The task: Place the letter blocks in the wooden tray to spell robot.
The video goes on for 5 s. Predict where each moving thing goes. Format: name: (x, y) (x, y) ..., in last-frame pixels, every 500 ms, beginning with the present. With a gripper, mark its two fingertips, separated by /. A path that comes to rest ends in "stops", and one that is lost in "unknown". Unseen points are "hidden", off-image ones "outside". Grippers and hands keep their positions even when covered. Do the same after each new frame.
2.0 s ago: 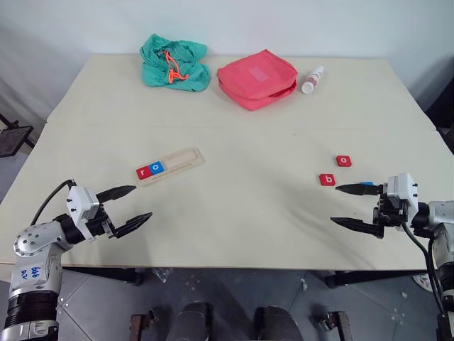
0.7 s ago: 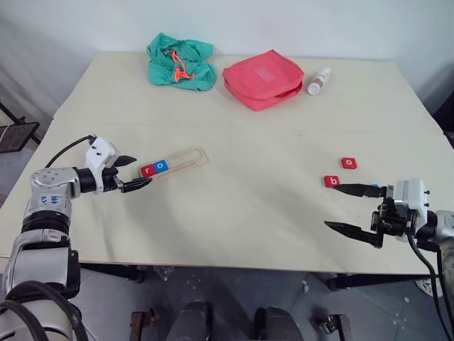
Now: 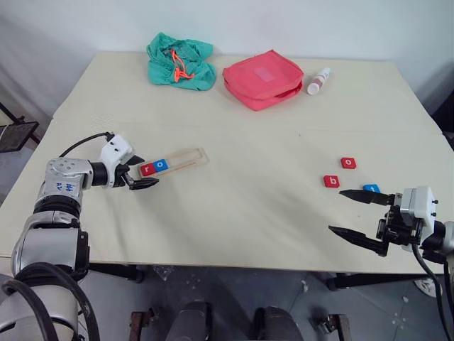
wooden tray: (174, 166) (189, 173) (208, 183) (235, 196) (262, 209) (274, 215) stops
red letter r block: (148, 169) (162, 175) (181, 183) (207, 193) (234, 203) (245, 208) stops
blue letter o block: (160, 166) (175, 172) (194, 181) (221, 192) (248, 204) (259, 209) stops
left gripper: (145, 161)/(160, 180) (162, 167)/(172, 187) (182, 175)/(187, 197) (208, 184)/(213, 208) (235, 194)/(238, 219) (246, 196)/(248, 223) (243, 191)/(244, 223) (227, 181)/(228, 216) (208, 182)/(210, 217) (196, 183)/(199, 218) (195, 185)/(199, 220)
right gripper: (338, 193)/(328, 227) (339, 192)/(330, 227) (339, 193)/(332, 229) (344, 199)/(337, 234) (349, 206)/(341, 239) (353, 207)/(345, 240) (356, 204)/(347, 237) (364, 203)/(348, 228) (370, 202)/(345, 217) (375, 200)/(344, 207) (349, 176)/(320, 179)

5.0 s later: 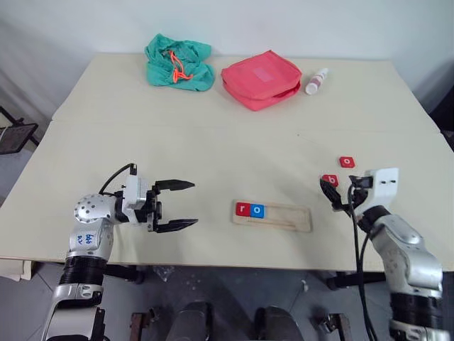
red letter b block: (330, 180) (326, 179) (326, 177) (324, 180) (334, 211) (331, 214) (331, 214) (332, 214) (325, 209) (309, 198) (281, 202)
left gripper: (195, 185)/(199, 220) (194, 185)/(199, 221) (194, 185)/(199, 220) (195, 190)/(198, 225) (194, 188)/(196, 224) (194, 188)/(196, 223) (191, 188)/(193, 224) (184, 193)/(189, 229) (183, 194)/(188, 230) (184, 191)/(187, 227) (185, 190)/(189, 226)
right gripper: (349, 176)/(320, 179) (343, 179)/(315, 181) (333, 178)/(318, 180) (332, 180)/(316, 183) (343, 211)/(326, 212) (350, 210)/(317, 210) (340, 200)/(321, 224) (333, 200)/(328, 228) (326, 197)/(322, 222) (309, 190)/(305, 206) (280, 194)/(278, 209)

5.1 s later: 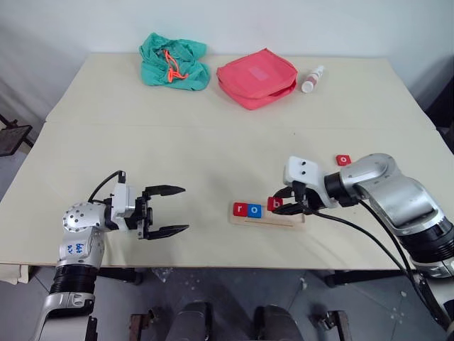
red letter b block: (275, 204) (269, 207) (270, 211) (272, 212) (272, 212) (271, 212) (267, 212) stops
left gripper: (186, 190)/(189, 226) (185, 191)/(189, 227) (186, 189)/(191, 225) (189, 187)/(194, 222) (194, 185)/(198, 219) (192, 190)/(196, 224) (192, 189)/(197, 224) (192, 188)/(196, 223) stops
right gripper: (274, 195)/(272, 211) (267, 200)/(265, 215) (268, 197)/(266, 220) (275, 194)/(271, 220) (288, 205)/(285, 215) (279, 211)/(277, 214) (282, 205)/(280, 207) (322, 199)/(309, 204) (363, 193)/(337, 202) (378, 186)/(347, 194) (371, 171)/(342, 177)

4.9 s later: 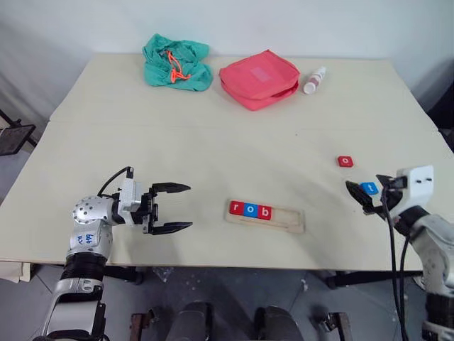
red letter o block: (345, 161) (341, 160) (338, 158) (335, 163) (337, 200) (339, 213) (335, 217) stops
left gripper: (191, 188)/(193, 223) (189, 192)/(191, 228) (186, 193)/(189, 230) (187, 193)/(189, 229) (190, 190)/(192, 225) (192, 190)/(194, 225) (192, 189)/(193, 225) (192, 188)/(195, 224) (188, 195)/(192, 232) (184, 195)/(189, 232) (184, 193)/(189, 229)
right gripper: (376, 175)/(345, 181) (354, 157)/(330, 164) (345, 151)/(325, 159) (343, 160)/(326, 163) (345, 198)/(326, 198) (348, 212)/(330, 211) (353, 215)/(323, 214) (358, 207)/(336, 228) (340, 201)/(332, 229) (336, 203)/(331, 230) (334, 207)/(330, 224)

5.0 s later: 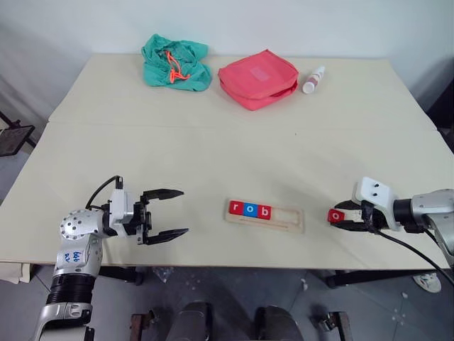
red letter o block: (336, 216) (321, 199) (283, 209) (278, 212) stops
left gripper: (184, 193)/(189, 229) (184, 193)/(189, 229) (187, 189)/(192, 224) (187, 190)/(192, 226) (187, 194)/(190, 231) (179, 189)/(182, 225) (180, 189)/(183, 225) (181, 190)/(184, 226) (183, 188)/(187, 224) (184, 185)/(187, 220) (187, 184)/(191, 219)
right gripper: (334, 207)/(330, 224) (321, 191)/(315, 206) (281, 201)/(277, 216) (275, 205)/(272, 220) (276, 198)/(272, 228) (288, 211)/(287, 220) (288, 211)/(287, 218) (288, 211)/(287, 215) (297, 209)/(296, 212) (360, 206)/(346, 215) (389, 199)/(358, 207)

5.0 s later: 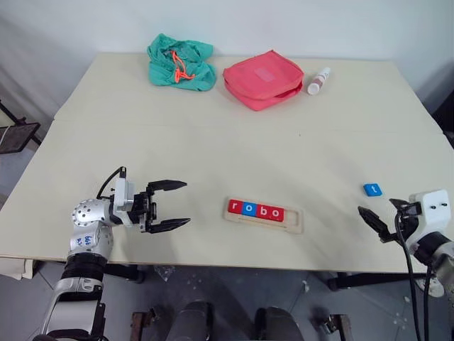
blue letter t block: (372, 190) (371, 189) (372, 190) (350, 198) (336, 215) (333, 222) (330, 221) (331, 222) (329, 221) (304, 201) (292, 209)
left gripper: (187, 184)/(191, 219) (184, 189)/(187, 225) (181, 189)/(184, 226) (184, 184)/(187, 220) (187, 185)/(189, 220) (187, 189)/(188, 225) (186, 195)/(187, 232) (180, 203)/(181, 242) (179, 204)/(181, 243) (183, 198)/(184, 237) (182, 199)/(184, 238)
right gripper: (389, 199)/(358, 207) (387, 185)/(357, 190) (381, 186)/(361, 189) (358, 195)/(340, 197) (344, 212)/(326, 213) (345, 207)/(314, 212) (345, 195)/(329, 221) (333, 205)/(329, 233) (330, 213)/(331, 229) (306, 195)/(303, 210) (294, 202)/(293, 217)

